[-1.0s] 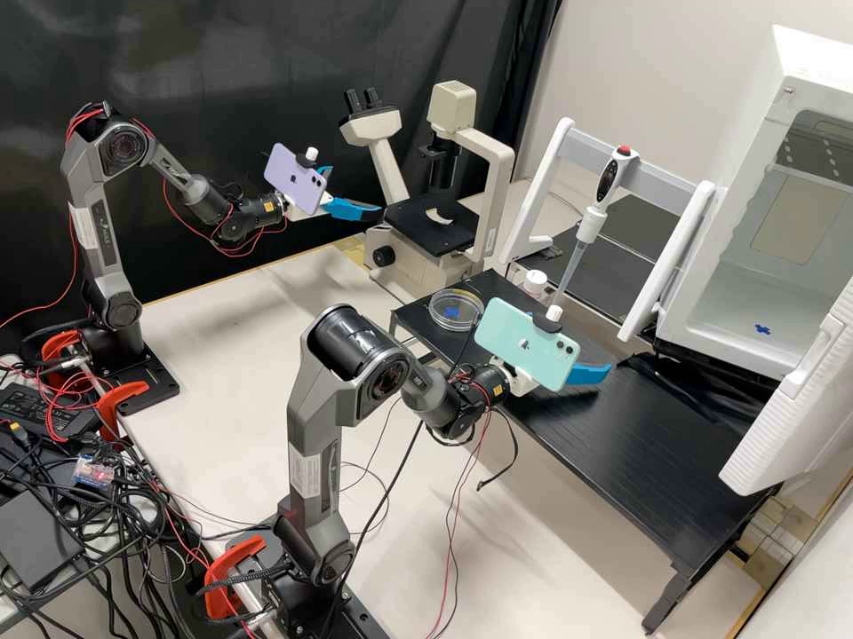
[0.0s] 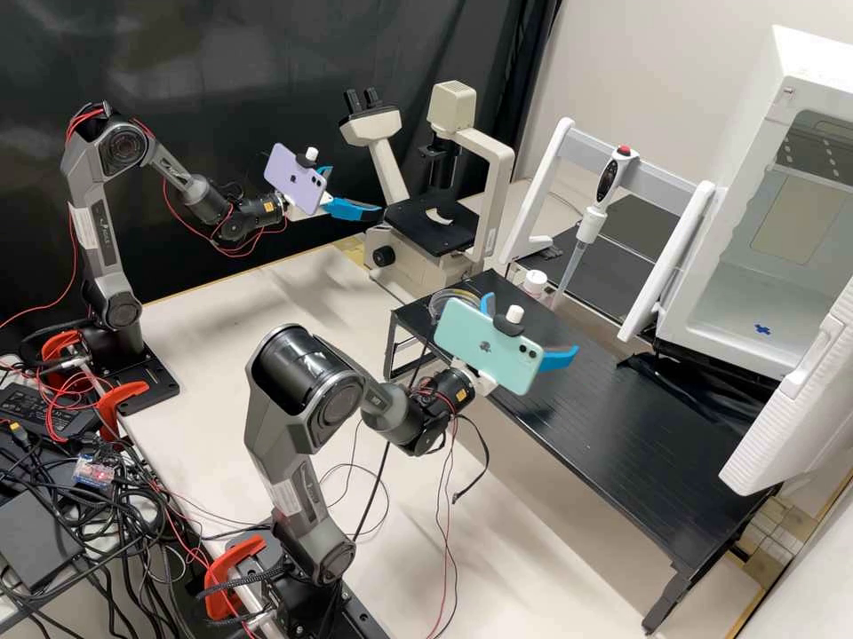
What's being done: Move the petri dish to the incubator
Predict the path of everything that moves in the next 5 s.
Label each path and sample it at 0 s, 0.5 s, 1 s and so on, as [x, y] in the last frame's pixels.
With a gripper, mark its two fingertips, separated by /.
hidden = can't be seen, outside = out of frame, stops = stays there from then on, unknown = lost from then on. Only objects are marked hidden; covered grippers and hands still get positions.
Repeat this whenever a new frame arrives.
clear petri dish: [456, 309] [456, 309] [456, 309] [456, 309] [456, 309] [464, 313] [505, 332] [598, 367] [709, 378] hidden hidden
robot's right gripper: [568, 352]/[495, 304] [496, 326]/[420, 297] [482, 321]/[434, 304] [483, 321]/[434, 305] [483, 322]/[434, 305] [483, 322]/[434, 305] [509, 334]/[461, 313] [631, 398]/[586, 358] [739, 403]/[692, 359] [805, 378]/[757, 335] [831, 362]/[783, 320]

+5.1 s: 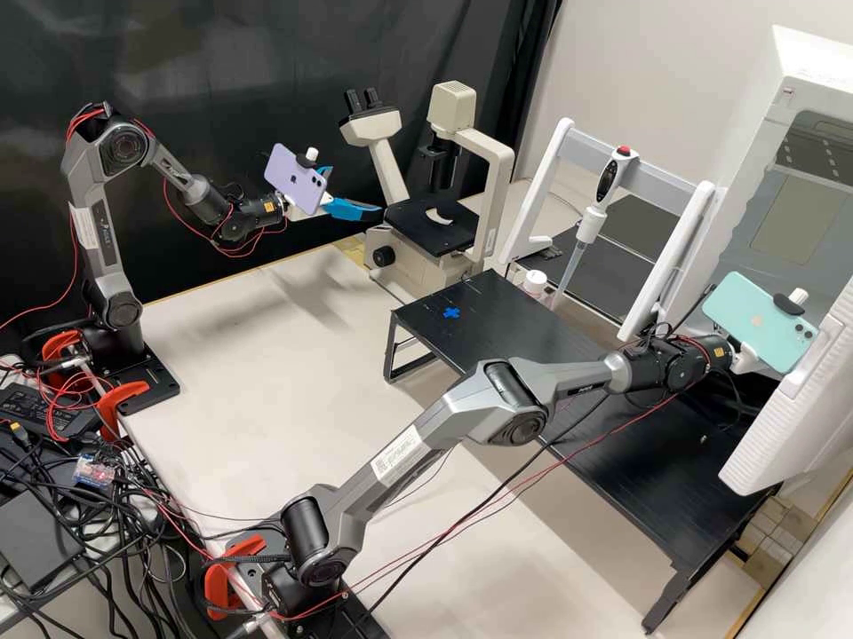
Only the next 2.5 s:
robot's right gripper: [827, 358]/[779, 318] [814, 362]/[738, 306] [802, 367]/[726, 312] [798, 392]/[723, 329] [774, 420]/[700, 346] [688, 395]/[614, 318]

